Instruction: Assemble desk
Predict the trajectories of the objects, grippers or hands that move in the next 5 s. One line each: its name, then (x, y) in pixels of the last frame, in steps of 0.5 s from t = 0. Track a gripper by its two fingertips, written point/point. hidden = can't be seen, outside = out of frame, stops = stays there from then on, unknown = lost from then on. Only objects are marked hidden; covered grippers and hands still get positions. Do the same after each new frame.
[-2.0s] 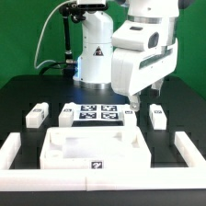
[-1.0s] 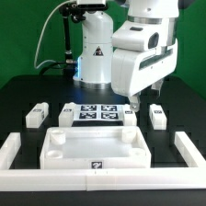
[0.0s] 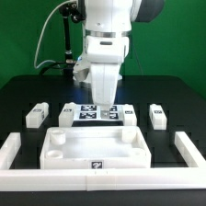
white square tabletop: (95, 148) (95, 148) (95, 148) (94, 148) (91, 148) (95, 149) (121, 153) (136, 154) stops
gripper: (105, 116)/(106, 104) (96, 125)/(97, 113) (85, 140)/(87, 127) (85, 136)/(86, 132) (85, 134)/(86, 133) (83, 134)/(83, 133) (108, 139)/(108, 137) (122, 140)/(122, 139) (122, 143)/(121, 137) (123, 147)/(120, 133) (123, 147)/(121, 132)

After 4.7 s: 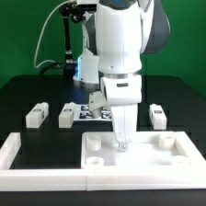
white table leg: (158, 117) (158, 117) (158, 117) (158, 117) (158, 117) (158, 117) (158, 117) (158, 117) (158, 117) (157, 117) (157, 107)
gripper: (123, 148)/(120, 133) (124, 137)/(124, 124) (141, 125)/(153, 114) (139, 121)/(161, 113) (153, 114)/(181, 112) (154, 114)/(181, 112) (151, 113)/(178, 111) (149, 118)/(175, 116) (145, 119)/(169, 118) (152, 119)/(163, 118) (152, 118)/(163, 117)

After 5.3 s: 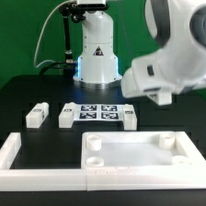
white table leg: (159, 94) (164, 93) (174, 82) (183, 83) (184, 97) (183, 115) (186, 123) (187, 129) (185, 135) stops
gripper: (155, 97)/(167, 96) (159, 94)/(171, 92) (173, 71)/(187, 68) (174, 75)/(188, 73) (182, 71)/(197, 69) (174, 98)/(189, 96) (177, 107)/(191, 105) (178, 114)/(192, 111) (176, 121)/(190, 118) (174, 122)/(193, 118) (167, 123)/(199, 117)

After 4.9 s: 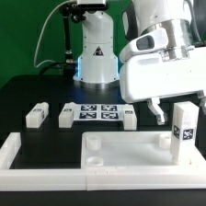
gripper: (167, 123)/(199, 117) (171, 110)/(204, 104) (168, 116)/(202, 108) (174, 118)/outside (174, 119)/outside (183, 117)/(200, 115) (176, 116)/(193, 117) (176, 113)/(187, 116) (169, 115)/(204, 116) (167, 118)/(204, 113) (173, 121)/(192, 116)

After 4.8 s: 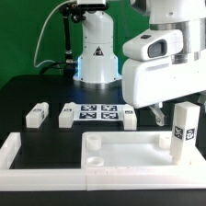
white square tabletop: (136, 154) (136, 154) (136, 154) (136, 154) (136, 154) (136, 154) (134, 152) (133, 140) (144, 133) (134, 135) (124, 140)
white table leg: (185, 135) (183, 135) (182, 135) (183, 136) (183, 136) (183, 136) (181, 136) (175, 137) (171, 134) (160, 137) (151, 133)
gripper: (166, 124)/(197, 114) (174, 120)/(190, 118) (176, 118)/(191, 121) (180, 117)/(191, 121) (163, 119)/(199, 122) (171, 122)/(204, 114) (178, 120)/(195, 118) (164, 128)/(182, 130) (155, 127)/(168, 132) (147, 128)/(161, 133) (142, 129)/(157, 133)

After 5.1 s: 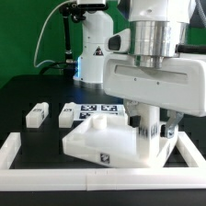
white square tabletop: (122, 141) (122, 143) (121, 144) (121, 144) (121, 144) (121, 144) (121, 144) (122, 143) (124, 145) (130, 151) (134, 154)
white table leg: (149, 132) (151, 132) (153, 131) (153, 131) (153, 131) (153, 131) (153, 131) (155, 130) (161, 132) (173, 135) (180, 136)
gripper: (138, 127)/(162, 135) (134, 127)/(166, 137) (141, 124)/(175, 133) (141, 125)/(181, 130) (135, 120)/(171, 119) (136, 118)/(170, 117) (145, 116)/(177, 113) (147, 117)/(170, 116) (153, 118)/(169, 119) (164, 119)/(179, 122) (168, 121)/(179, 125)

